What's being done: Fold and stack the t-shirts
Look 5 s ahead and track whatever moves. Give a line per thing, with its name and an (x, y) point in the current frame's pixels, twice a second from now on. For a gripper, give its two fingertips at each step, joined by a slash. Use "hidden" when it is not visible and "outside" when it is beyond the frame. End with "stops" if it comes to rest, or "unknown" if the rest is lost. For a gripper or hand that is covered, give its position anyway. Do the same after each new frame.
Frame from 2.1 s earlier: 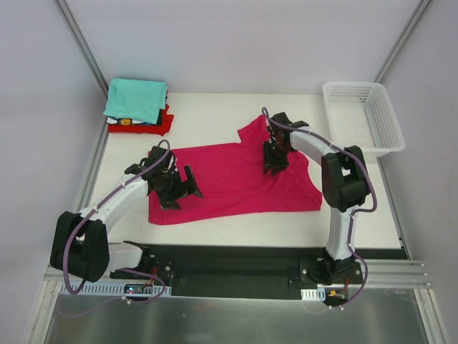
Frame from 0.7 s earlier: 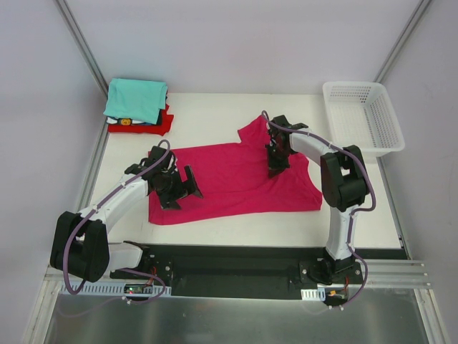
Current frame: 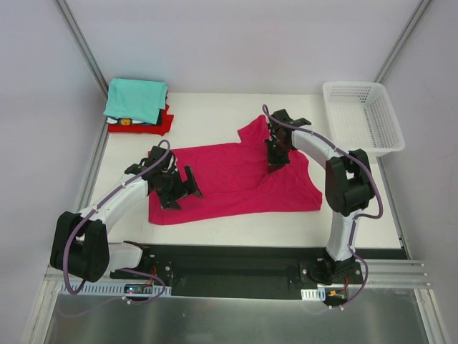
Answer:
robot's right gripper: (269, 172)/(269, 172) (259, 161)/(259, 161) (251, 169)/(254, 169) (253, 185)/(271, 184) (256, 183)/(274, 182) (250, 173)/(267, 173) (257, 176)/(269, 176) (269, 178)/(269, 178) (262, 171)/(262, 171) (257, 174)/(264, 173) (260, 177)/(268, 176)

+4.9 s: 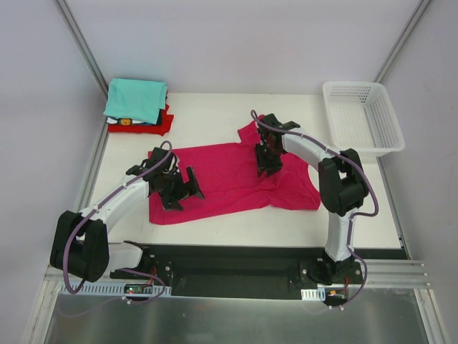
robot's right gripper: (260, 176)/(267, 175) (267, 181)/(270, 181) (265, 175)/(266, 175) (256, 176)/(256, 176) (247, 179)/(249, 179) (246, 176)/(259, 174) (265, 167)/(277, 166) (268, 170)/(274, 169) (272, 172)/(272, 172) (274, 170)/(274, 170) (273, 161)/(273, 161)

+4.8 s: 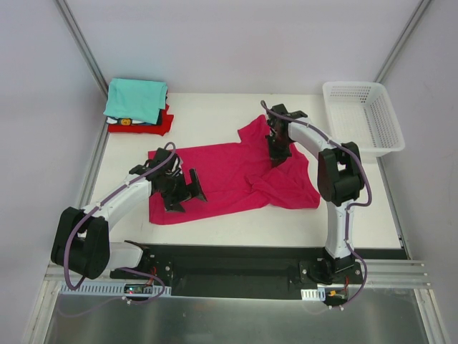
robot's left gripper: (185, 210)/(206, 200) (186, 211)/(207, 201) (186, 211)/(207, 201) (183, 208)/(204, 199) (187, 212)/(207, 202) (186, 214)/(206, 203) (180, 227)/(200, 215) (172, 211)/(194, 198) (178, 191)/(200, 180) (188, 168)/(209, 158) (196, 179)/(215, 168)
robot's right gripper: (274, 167)/(274, 167) (274, 159)/(274, 159) (266, 166)/(287, 164) (272, 181)/(295, 181) (270, 199)/(292, 199) (279, 195)/(302, 195) (280, 195)/(302, 195) (281, 180)/(305, 179) (268, 148)/(290, 148) (257, 143)/(275, 147) (254, 150)/(270, 154)

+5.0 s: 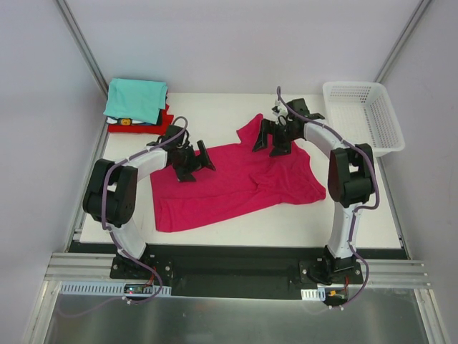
magenta t-shirt: (238, 177) (238, 178) (238, 181) (237, 192) (234, 195) stops
robot's left gripper: (196, 179)/(214, 168) (197, 181)/(214, 170) (195, 187)/(212, 176) (189, 201)/(206, 190) (185, 202)/(203, 191) (189, 166)/(209, 157) (188, 172)/(208, 163) (188, 173)/(208, 164) (188, 168)/(208, 159) stops
robot's right gripper: (254, 151)/(270, 155) (254, 160)/(270, 165) (254, 165)/(270, 170) (254, 181)/(271, 184) (252, 179)/(270, 181) (246, 136)/(264, 138) (257, 140)/(272, 144) (252, 135)/(264, 136) (253, 128)/(270, 120) (254, 128)/(270, 118) (254, 132)/(269, 121)

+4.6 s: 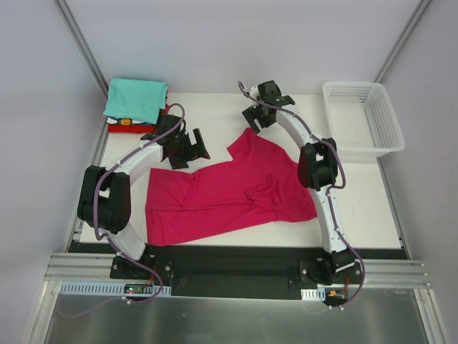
robot's left gripper: (189, 166)/(209, 157) (189, 166)/(210, 157) (189, 166)/(210, 157) (189, 166)/(210, 157) (189, 166)/(210, 157) (190, 166)/(210, 157) (184, 166)/(202, 154) (157, 167)/(175, 152) (151, 170)/(168, 154) (150, 174)/(165, 160) (154, 170)/(156, 168)
robot's right gripper: (256, 131)/(272, 120) (251, 132)/(266, 122) (247, 133)/(260, 124) (248, 136)/(259, 127) (251, 134)/(256, 130) (252, 129)/(252, 129) (257, 135)/(257, 135) (260, 132)/(260, 132) stops

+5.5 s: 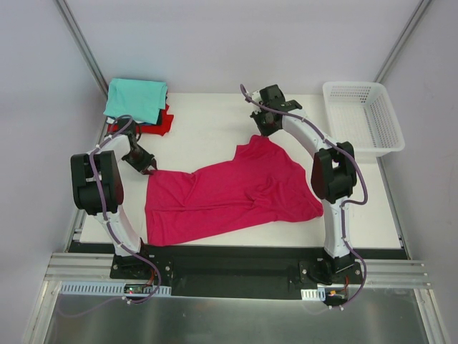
magenta t-shirt: (234, 195) (234, 195) (234, 195) (234, 196) (233, 196) (232, 197) (232, 196) (231, 194) (234, 187) (234, 184) (233, 177)
robot's left gripper: (152, 173)/(155, 170) (150, 171)/(155, 166) (150, 174)/(155, 169) (153, 172)/(153, 172) (155, 172)/(155, 172) (152, 172)/(153, 171) (148, 171)/(149, 170) (146, 168)/(146, 168) (145, 159)/(145, 159) (145, 155)/(146, 155) (146, 146)/(147, 146)
robot's right gripper: (263, 134)/(263, 134) (263, 135)/(263, 135) (263, 135)/(263, 135) (266, 141)/(266, 141) (272, 144)/(272, 144) (281, 144)/(281, 144) (286, 141)/(286, 141) (292, 135)/(292, 135) (290, 118)/(290, 118) (287, 117)/(287, 117) (286, 109)/(286, 109)

